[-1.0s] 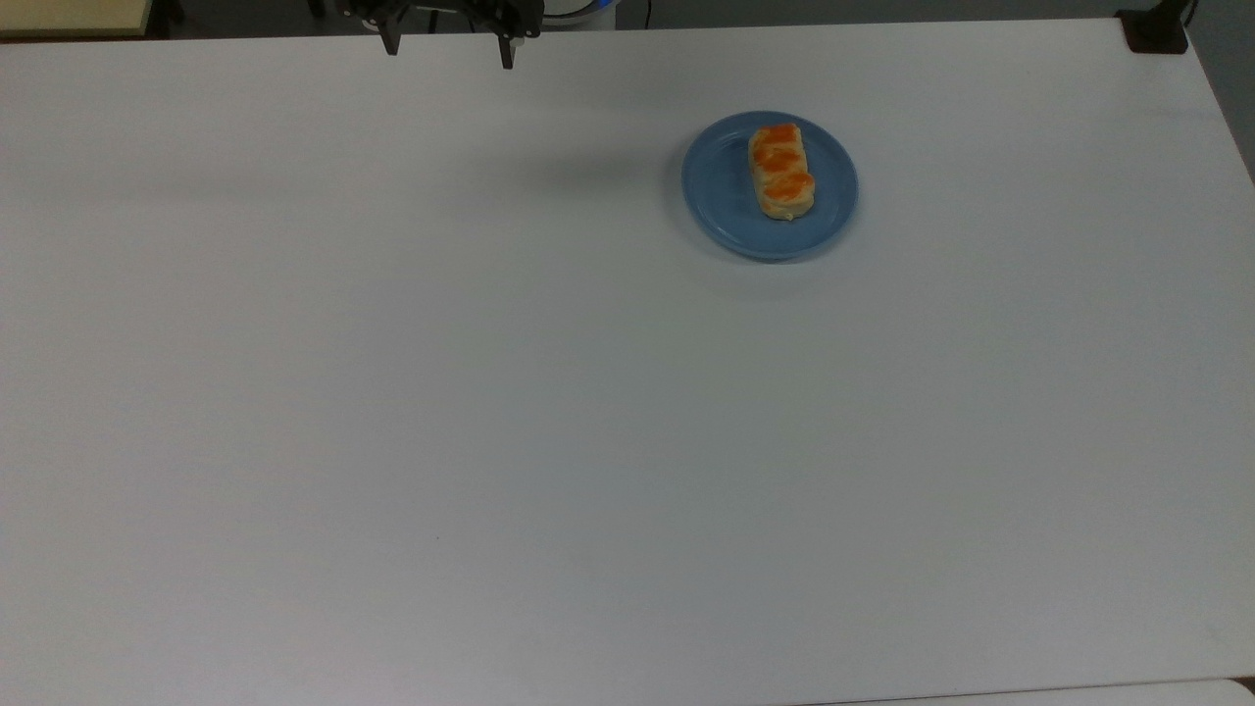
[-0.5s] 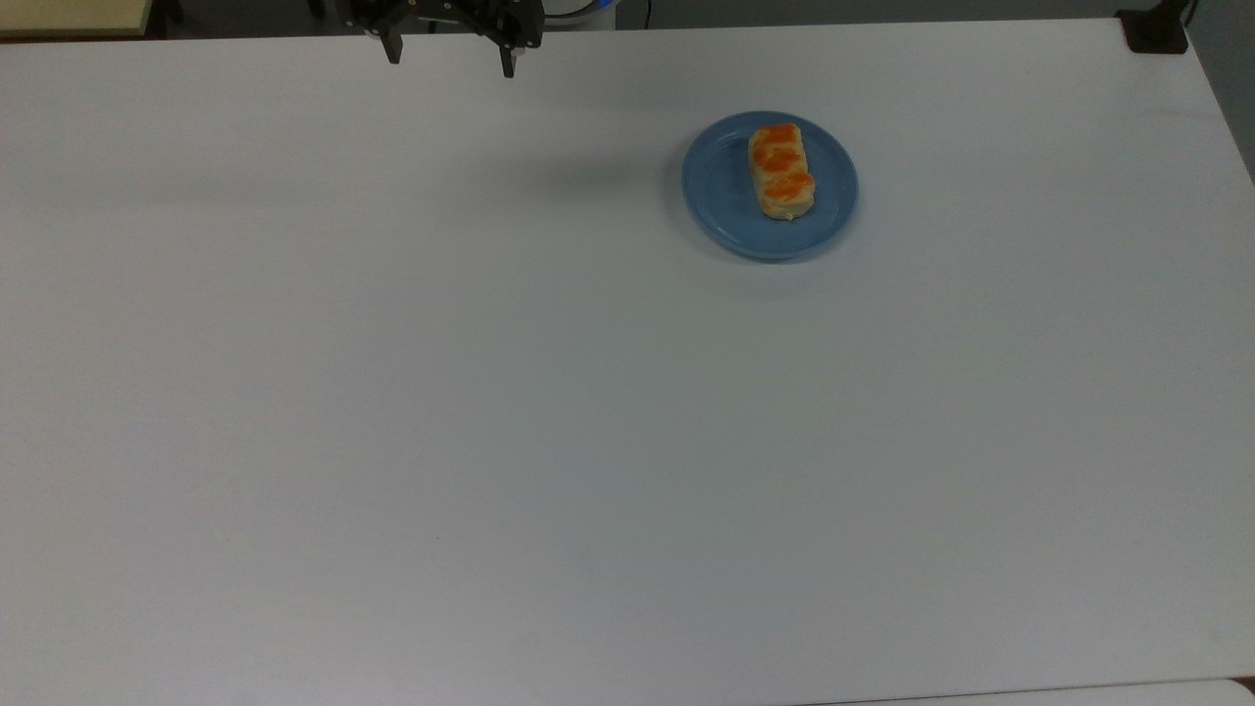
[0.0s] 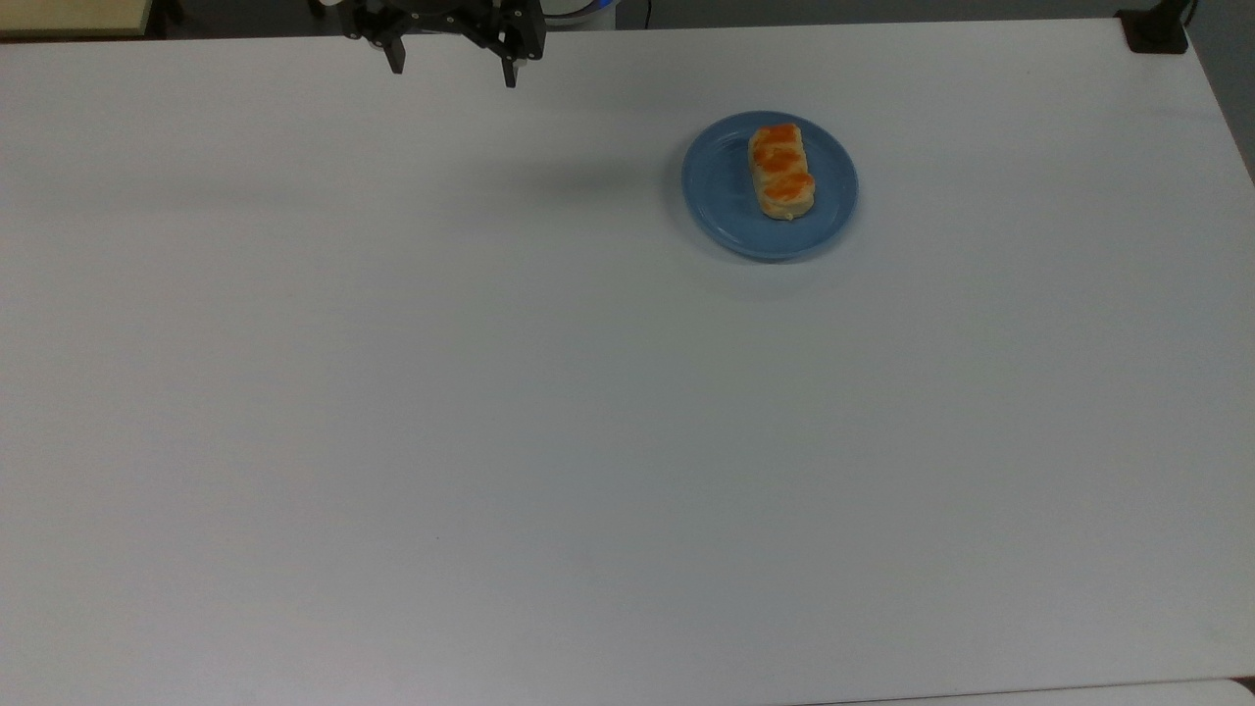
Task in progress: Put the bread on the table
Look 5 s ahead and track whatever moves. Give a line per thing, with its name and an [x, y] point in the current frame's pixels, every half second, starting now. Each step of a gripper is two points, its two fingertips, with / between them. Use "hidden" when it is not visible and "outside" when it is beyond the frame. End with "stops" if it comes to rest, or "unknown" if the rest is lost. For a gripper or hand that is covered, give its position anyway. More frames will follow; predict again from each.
golden bread roll: [782, 173] [782, 173] [782, 173] [782, 173] [782, 173] [782, 172] [770, 161] [700, 152] [568, 164] [518, 188] [516, 200]
gripper: [409, 68]/[509, 81] [417, 69]/[518, 81] [571, 79]/[669, 81] [709, 124]/[795, 126] [752, 158]/[831, 163] [757, 169]/[818, 172] [768, 167]/[803, 168] [696, 139]/[735, 137] [535, 154]/[577, 150] [501, 182]/[550, 178] [475, 189]/[553, 184]

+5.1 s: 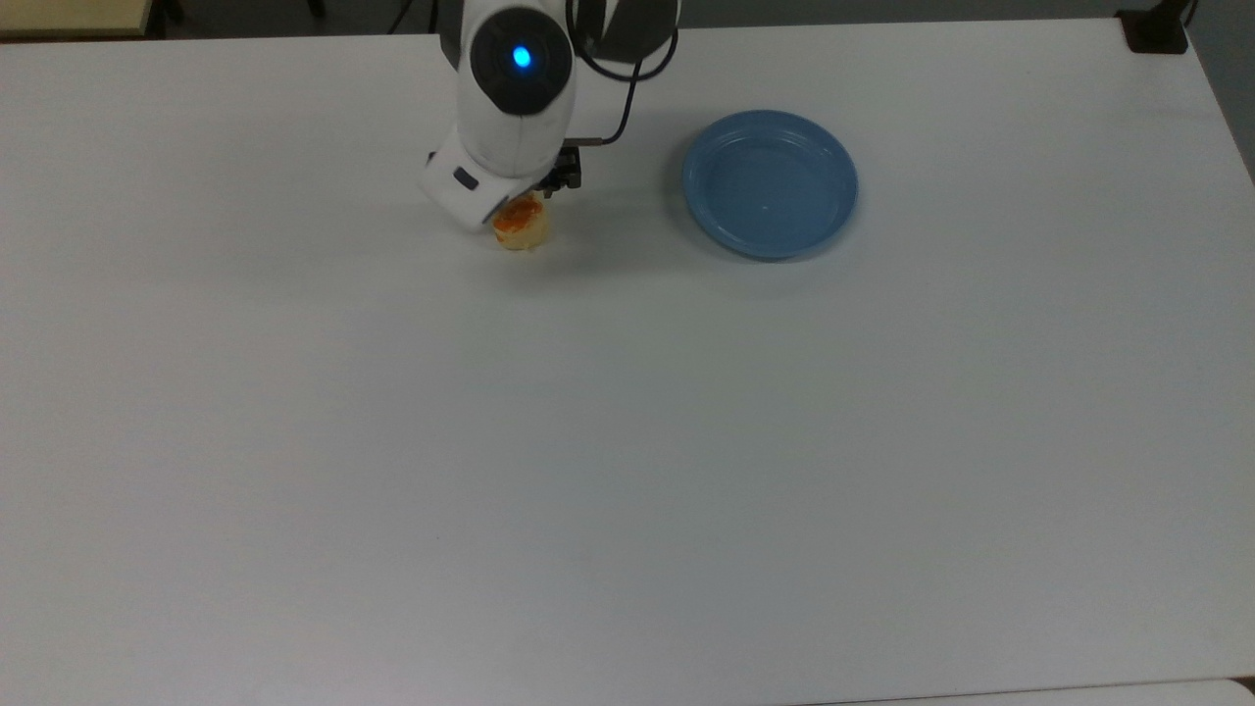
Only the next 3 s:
gripper: [465, 189]/[546, 186] [411, 112]/[510, 123] [388, 85]/[489, 99] [365, 79]/[467, 96] stops

